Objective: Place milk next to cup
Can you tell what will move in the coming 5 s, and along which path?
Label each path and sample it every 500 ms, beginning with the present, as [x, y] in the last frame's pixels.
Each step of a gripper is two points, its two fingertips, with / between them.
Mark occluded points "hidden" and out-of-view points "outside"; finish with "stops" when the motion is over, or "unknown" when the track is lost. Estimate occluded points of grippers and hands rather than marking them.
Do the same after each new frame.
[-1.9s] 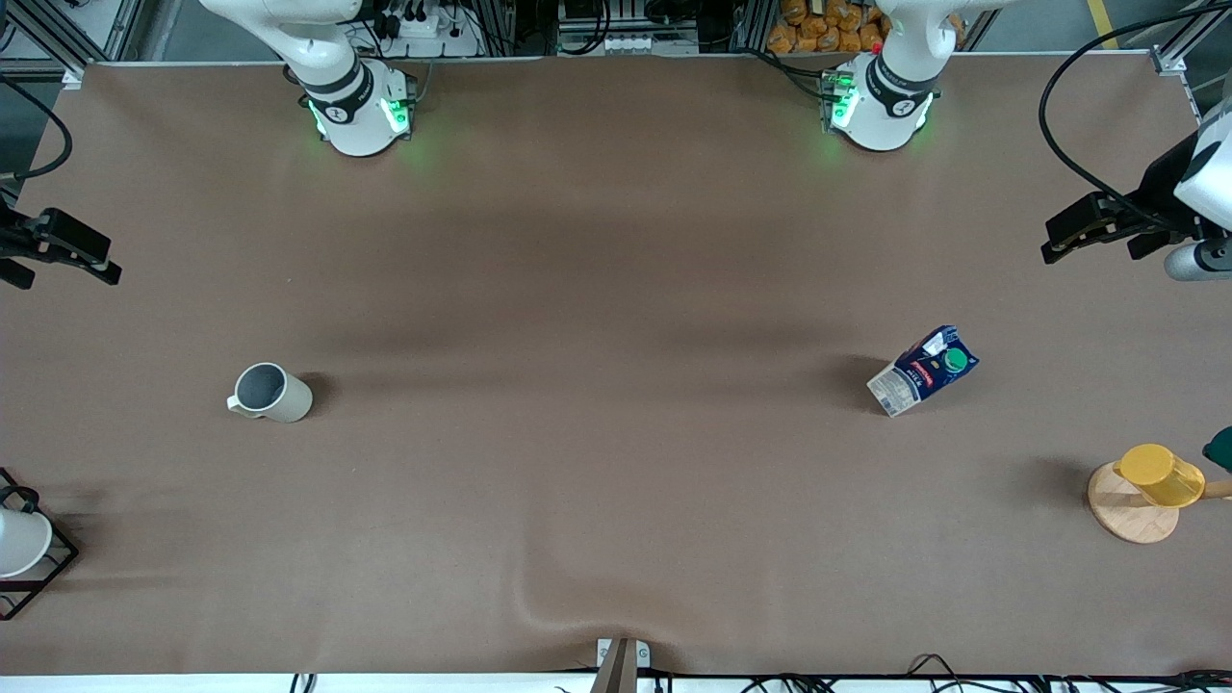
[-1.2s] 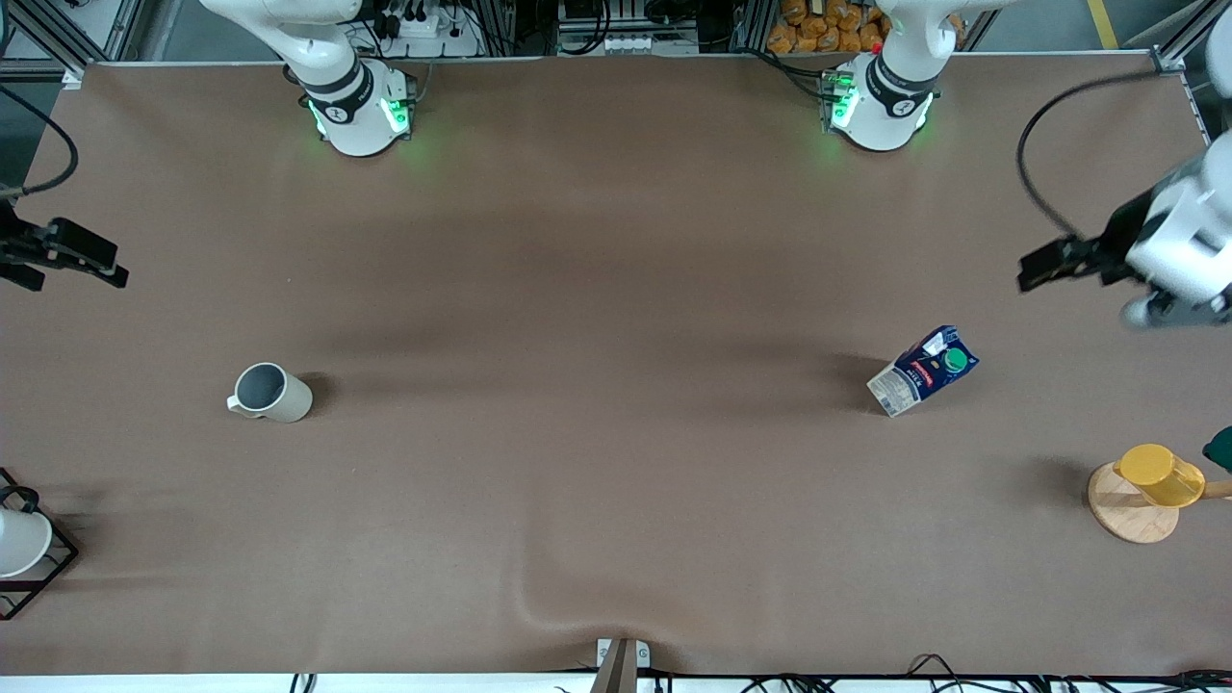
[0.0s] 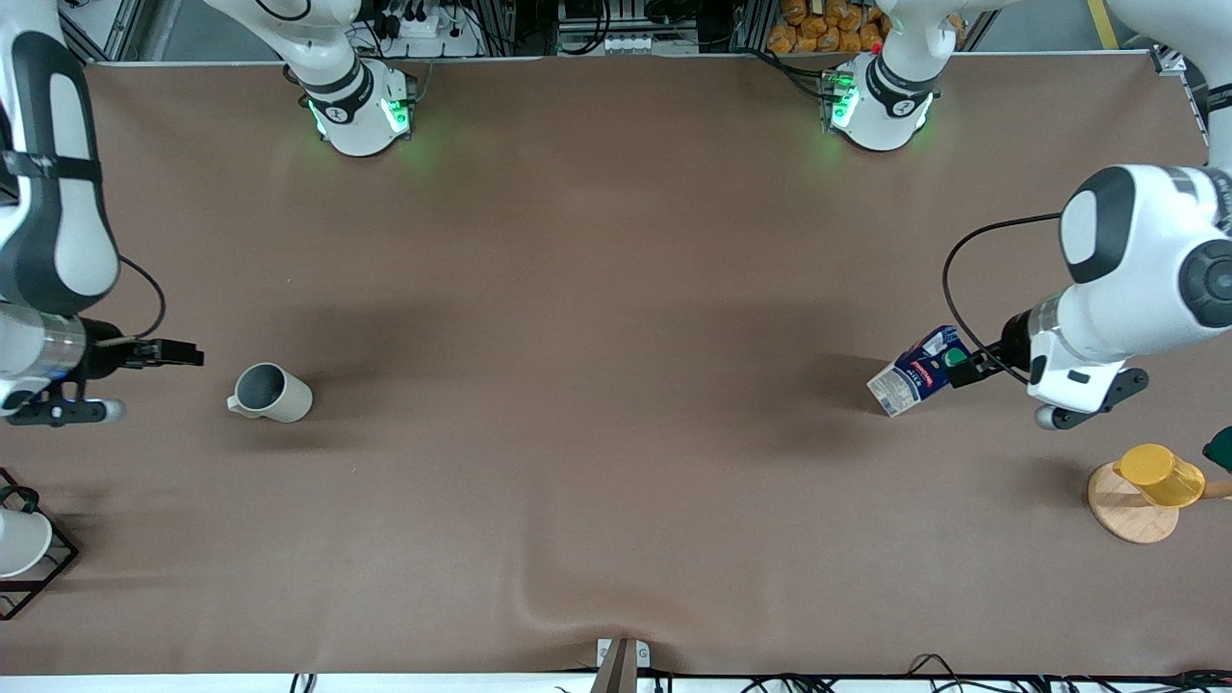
grey cup: [271, 393] [271, 393] [271, 393] [275, 390] [309, 387] [392, 380] [506, 377] [581, 377] [606, 375] stops
blue and white milk carton: [922, 370] [922, 370] [922, 370] [922, 370] [922, 370] [922, 370] [916, 374] [891, 361] [845, 323] [786, 294] [727, 280]
robot's left gripper: [951, 376]/[1002, 348] [939, 374]/[988, 345] [933, 371]/[980, 340] [930, 370]/[976, 340] [929, 369]/[969, 343] [933, 366]/[959, 349] [934, 372]/[957, 357] [904, 356]/[931, 343] [853, 310]/[882, 302] [784, 270]/[816, 265] [711, 231]/[742, 232]
robot's right gripper: [144, 362]/[200, 359] [180, 381]/[227, 378] [209, 385]/[244, 382] [233, 382]/[243, 381] [268, 380]/[269, 380] [348, 373]/[349, 373] [491, 357]/[493, 358] [577, 359]/[578, 360] [589, 351]/[596, 357] [540, 329]/[577, 362] [398, 351]/[447, 386]

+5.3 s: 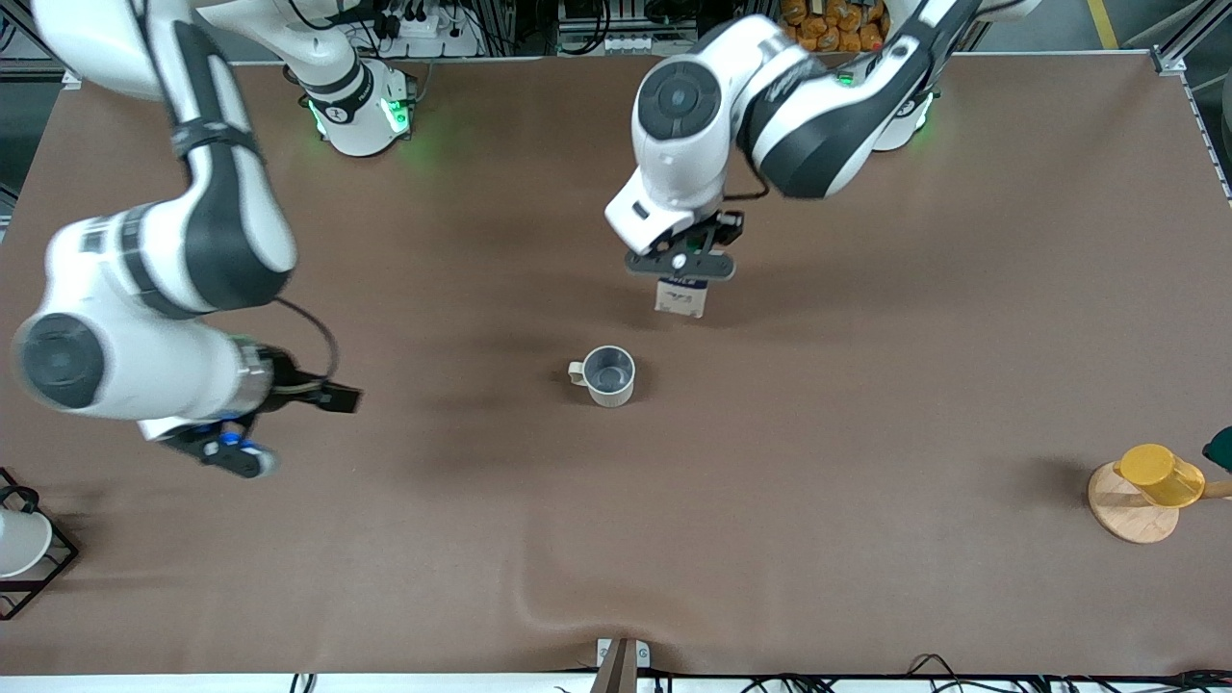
blue and white milk carton: [687, 271] [659, 288] [631, 305] [624, 306] [619, 306] stops
robot's left gripper: [674, 243]/[704, 244] [628, 267]/[656, 269] [615, 281]/[642, 282] [602, 283]/[628, 283] [596, 289]/[629, 288] [580, 294]/[638, 292] [707, 324]/[779, 312] [971, 337]/[1053, 324] [1043, 297]/[1128, 276] [1081, 281]/[1163, 262] [1057, 250]/[1138, 234]
robot's right gripper: [296, 373]/[354, 395] [161, 392]/[221, 399] [140, 326]/[201, 335] [155, 289]/[215, 301] [158, 286]/[214, 304] [153, 285]/[214, 303] [149, 281]/[217, 286] [146, 280]/[215, 282] [146, 279]/[215, 281] [145, 278]/[214, 280] [136, 277]/[207, 279]

